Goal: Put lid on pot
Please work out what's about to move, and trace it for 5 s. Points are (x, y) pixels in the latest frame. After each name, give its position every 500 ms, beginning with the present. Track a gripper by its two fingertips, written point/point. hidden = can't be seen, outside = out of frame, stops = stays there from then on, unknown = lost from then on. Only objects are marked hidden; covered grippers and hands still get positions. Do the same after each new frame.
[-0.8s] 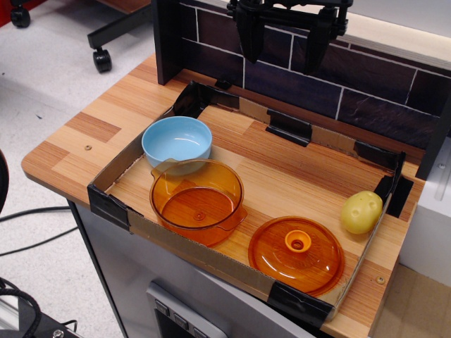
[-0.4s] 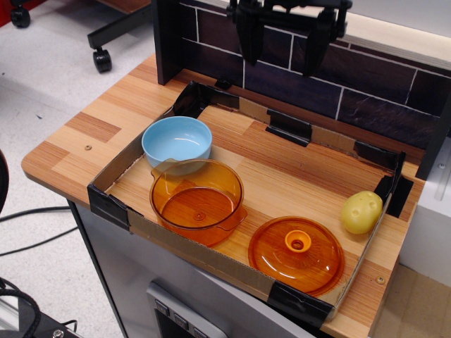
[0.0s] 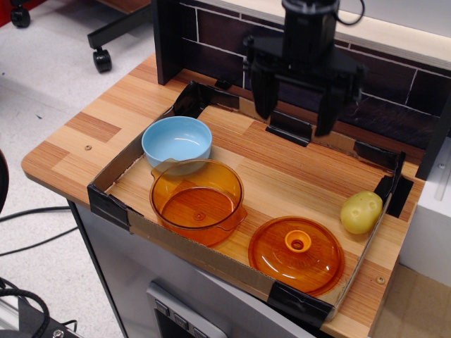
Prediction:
orange transparent lid: (297, 255) (297, 255) (297, 255) (297, 255) (296, 255) (294, 254) (292, 254) (290, 251) (288, 231) (247, 199) (217, 191)
black robot gripper: (264, 118)/(321, 136) (270, 153)/(327, 173) (273, 183)/(329, 206) (270, 205)/(323, 230) (268, 219)/(315, 244) (272, 229)/(309, 249) (275, 238)/(303, 254) (276, 239)/(300, 253) (271, 215)/(297, 229) (229, 183)/(254, 195) (200, 178)/(223, 189)

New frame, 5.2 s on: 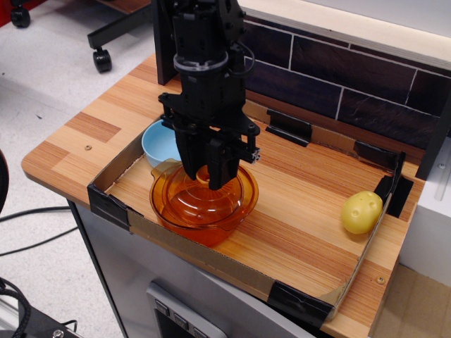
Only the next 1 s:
black robot gripper: (192, 179)/(214, 189) (192, 181)/(213, 192) (184, 180)/(204, 190)

